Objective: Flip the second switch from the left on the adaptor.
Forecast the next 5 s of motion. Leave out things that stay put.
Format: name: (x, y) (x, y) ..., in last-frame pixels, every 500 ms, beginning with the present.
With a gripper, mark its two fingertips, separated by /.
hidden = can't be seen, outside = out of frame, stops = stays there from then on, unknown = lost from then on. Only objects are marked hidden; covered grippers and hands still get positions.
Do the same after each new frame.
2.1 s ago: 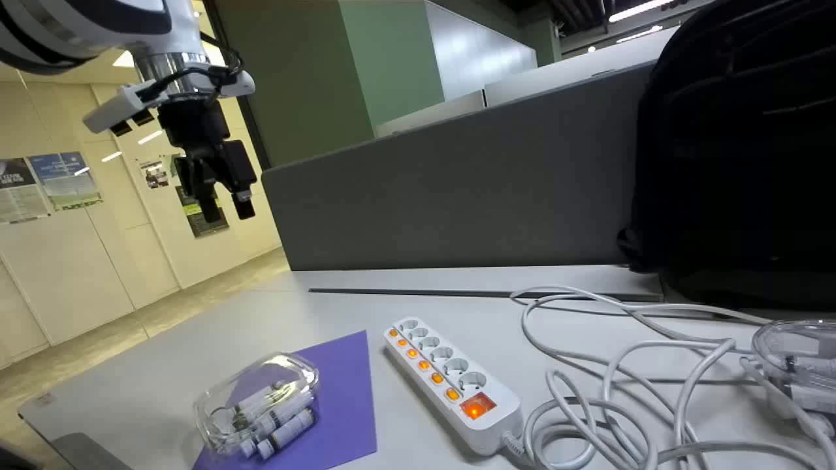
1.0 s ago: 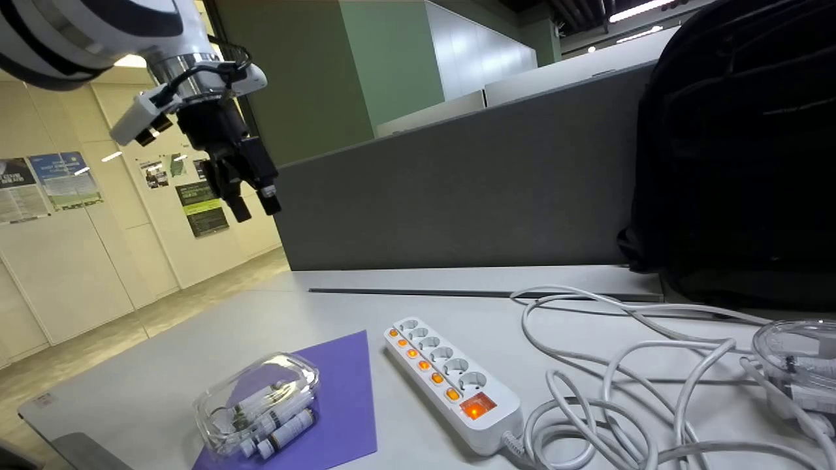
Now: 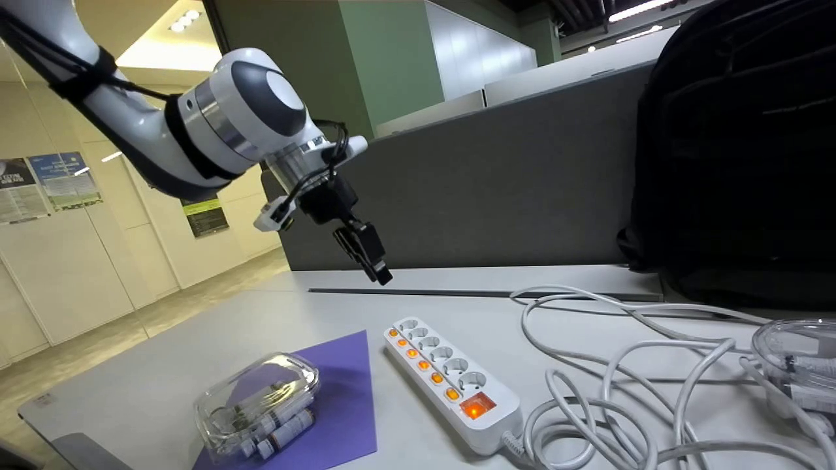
gripper: (387, 279)/(377, 276) (386, 298)/(386, 298) (388, 305)/(388, 305) (391, 323)/(391, 323) (401, 339)/(401, 339) stops

